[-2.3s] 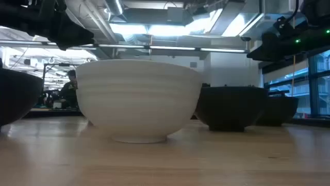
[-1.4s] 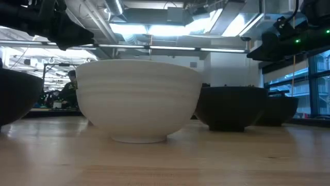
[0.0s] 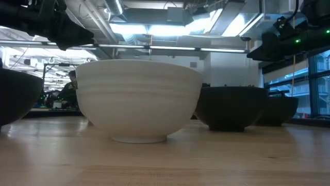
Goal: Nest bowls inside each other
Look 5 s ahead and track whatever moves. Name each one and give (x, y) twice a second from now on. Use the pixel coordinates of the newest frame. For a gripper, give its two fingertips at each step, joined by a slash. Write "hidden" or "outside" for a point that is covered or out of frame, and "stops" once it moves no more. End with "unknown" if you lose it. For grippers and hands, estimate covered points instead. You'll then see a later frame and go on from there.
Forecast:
robot's right gripper: (249, 50)/(255, 52) (249, 50)/(255, 52) (247, 46)/(251, 50) (246, 46)/(251, 52) (245, 44)/(251, 53) (256, 51)/(263, 60) (274, 66)/(286, 71) (269, 79)/(281, 80) (272, 88)/(283, 91) (273, 90)/(284, 93) (276, 92)/(283, 94)

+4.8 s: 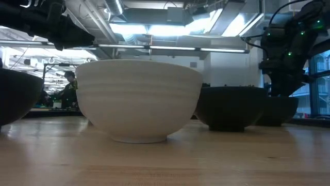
black bowl: (270, 110) (270, 110) (269, 110) (265, 109) (251, 79) (244, 58) (214, 35) (176, 24) (151, 34) (145, 50) (141, 78)
robot's right gripper: (276, 92)/(283, 94) (279, 97)/(285, 99) (281, 99)/(284, 100) (277, 98)/(277, 98) (262, 73)/(263, 73) (249, 55)/(249, 55) (217, 41)/(217, 42) (182, 34)/(182, 35) (169, 51)/(170, 52) (166, 58)/(166, 60) (164, 56)/(168, 62)

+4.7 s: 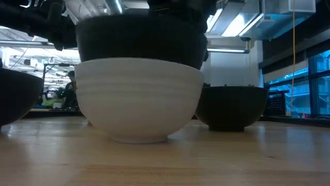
black bowl: (142, 58) (140, 91) (142, 92) stops
robot's right gripper: (165, 57)/(167, 60) (163, 55)/(168, 64) (156, 41)/(161, 49) (182, 41)/(186, 43) (212, 46)/(215, 49) (237, 71)/(241, 74) (232, 67)/(239, 74) (231, 68)/(240, 75) (240, 85)/(248, 92) (242, 87)/(245, 90) (243, 88)/(244, 89)

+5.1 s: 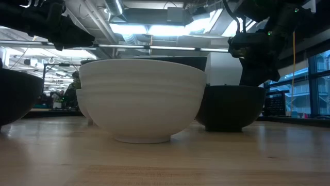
black bowl: (226, 107) (231, 106) (228, 105) (225, 105) (225, 106) (224, 106) (224, 106) (225, 103) (226, 98) (226, 98) (228, 103)
robot's right gripper: (243, 88)/(244, 88) (243, 88)/(243, 88) (234, 77)/(234, 77) (234, 75)/(234, 75) (236, 86)/(236, 86) (232, 85)/(233, 86) (230, 84)/(233, 87) (229, 82)/(231, 86) (230, 94)/(233, 97) (225, 91)/(228, 94) (213, 82)/(216, 86)

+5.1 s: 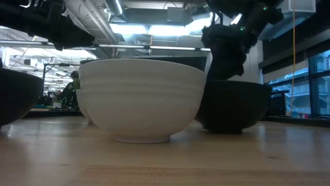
white ribbed bowl: (142, 99) (142, 99) (142, 99) (142, 99) (142, 99) (142, 99) (142, 99) (142, 99) (143, 99) (147, 100) (151, 100)
black bowl: (143, 93) (143, 93) (143, 93) (143, 93) (143, 93) (143, 93) (143, 93) (143, 92) (144, 92) (148, 91) (152, 90)
black bowl: (229, 105) (228, 106) (227, 106) (227, 106) (226, 106) (209, 62) (193, 17) (179, 11) (167, 20) (160, 49) (153, 77)
robot's right gripper: (208, 78)/(211, 82) (225, 88)/(227, 90) (229, 87)/(231, 91) (231, 90)/(231, 90) (230, 89)/(230, 89) (215, 57)/(215, 57) (197, 18)/(197, 18) (181, 29)/(181, 29) (177, 35)/(177, 36) (174, 45)/(174, 45) (170, 49)/(171, 53)

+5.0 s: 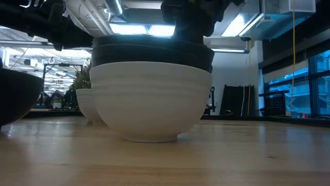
robot's left gripper: (93, 44)/(95, 40) (93, 44)/(95, 40) (93, 44)/(95, 39) (93, 44)/(95, 39) (93, 43)/(95, 37) (92, 49)/(94, 43) (93, 46)/(92, 37) (93, 49)/(93, 35) (96, 69)/(100, 61) (96, 81)/(102, 75) (89, 97)/(96, 95)
robot's right gripper: (170, 49)/(171, 53) (165, 28)/(168, 37) (206, 7)/(208, 12) (229, 24)/(229, 31) (237, 31)/(238, 37) (236, 33)/(238, 38) stops

